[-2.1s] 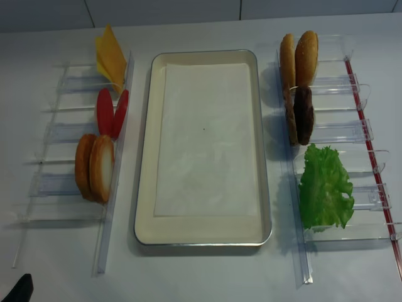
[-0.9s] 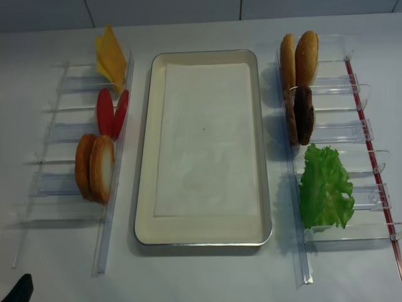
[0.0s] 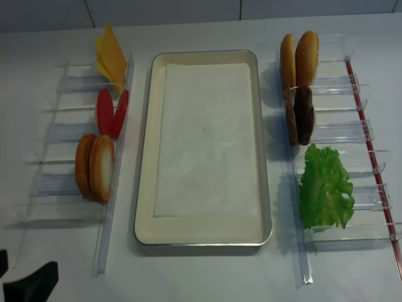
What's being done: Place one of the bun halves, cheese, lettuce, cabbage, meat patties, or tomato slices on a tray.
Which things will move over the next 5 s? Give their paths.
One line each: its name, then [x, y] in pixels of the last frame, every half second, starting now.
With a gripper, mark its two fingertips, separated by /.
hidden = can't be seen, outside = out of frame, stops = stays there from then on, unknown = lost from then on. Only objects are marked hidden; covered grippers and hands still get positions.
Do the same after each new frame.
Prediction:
black robot gripper: [5, 250]/[55, 262] [36, 197]/[81, 199] [57, 170]/[98, 168] [68, 164]/[109, 162] [79, 157]/[120, 156] [81, 159]/[122, 159] [89, 159]/[129, 160] [86, 159]/[127, 159] [82, 158]/[123, 158] stops

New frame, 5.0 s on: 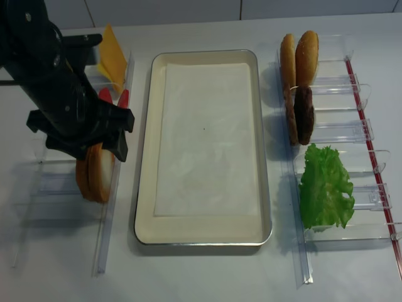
bun half with pale cut face: [102, 169] [102, 169] [102, 169] [102, 169] [102, 169] [103, 169] [104, 169] [105, 160] [126, 152] [161, 158] [194, 164]
brown bun half: [87, 167] [87, 167] [87, 167] [87, 167] [87, 167] [87, 167] [87, 167] [96, 167] stops
black robot gripper: [83, 159]/[124, 161] [89, 162]/[129, 163] [91, 159]/[131, 160] [85, 150]/[125, 152] [85, 154]/[121, 157] [89, 157]/[115, 160] [94, 160]/[109, 163] [92, 150]/[105, 153] [107, 145]/[120, 147] [141, 151]/[154, 151] [175, 156]/[186, 154]

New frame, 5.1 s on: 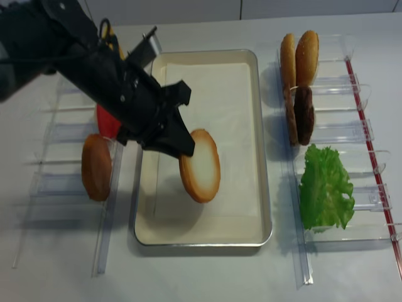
bun half with pale cut face: [200, 165] [209, 170] [208, 175] [205, 180] [202, 184] stops
black robot gripper: [180, 157]/[192, 155] [190, 162]/[201, 159] [188, 168]/[204, 161] [179, 164]/[200, 155] [157, 152]/[180, 146] [116, 155]/[136, 155] [54, 180]/[73, 183] [0, 217]/[19, 222] [0, 282]/[18, 288] [0, 283]/[22, 291] [0, 276]/[25, 283]

